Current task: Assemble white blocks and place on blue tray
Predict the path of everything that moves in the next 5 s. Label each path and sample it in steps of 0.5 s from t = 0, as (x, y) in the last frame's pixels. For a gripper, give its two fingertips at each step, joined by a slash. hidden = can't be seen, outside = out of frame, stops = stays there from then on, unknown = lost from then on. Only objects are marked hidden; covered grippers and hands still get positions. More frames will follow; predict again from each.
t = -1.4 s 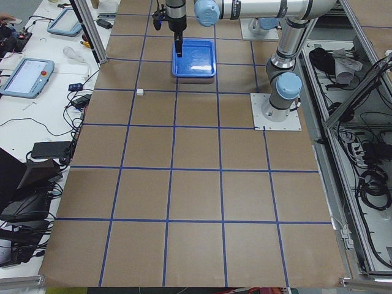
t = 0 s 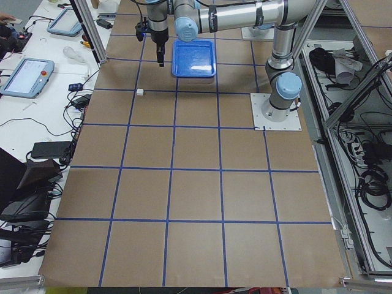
white block: (140, 92) (140, 92) (140, 92) (140, 92) (140, 92) (140, 92) (140, 92) (142, 88) (150, 75) (169, 63) (184, 56)
left gripper: (161, 67)/(162, 62) (152, 79)/(153, 73) (143, 91)/(144, 85) (139, 97)/(140, 91) (138, 97)/(140, 91) (138, 96)/(140, 91) (138, 96)/(140, 91) (141, 91)/(142, 87) (149, 78)/(150, 74) (168, 67)/(168, 63) (183, 59)/(183, 55)
right gripper: outside outside outside outside (148, 10)/(161, 10) (149, 12)/(161, 12) (149, 14)/(161, 14) (151, 14)/(160, 14) (152, 14)/(159, 14) (160, 17)/(166, 17) (168, 22)/(174, 22)

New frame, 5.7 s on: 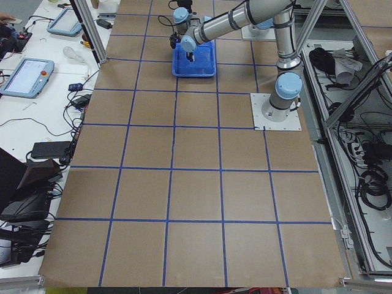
right gripper: (183, 31)/(189, 31) (185, 37)/(191, 37) (187, 42)/(193, 42) (189, 47)/(195, 47) (189, 50)/(195, 50) (189, 52)/(196, 52) (190, 55)/(196, 55) (189, 55)/(197, 55) (180, 42)/(190, 43) (169, 25)/(181, 27) (160, 12)/(175, 16)

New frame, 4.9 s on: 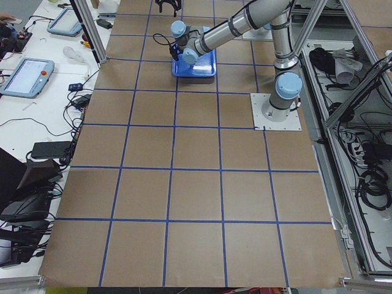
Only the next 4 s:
left gripper: (188, 66)/(188, 61) (186, 64)/(186, 59) (183, 62)/(183, 57) (171, 58)/(173, 53) (162, 61)/(163, 51) (163, 58)/(164, 49) (172, 51)/(173, 44) (177, 50)/(178, 44) (179, 51)/(179, 47)

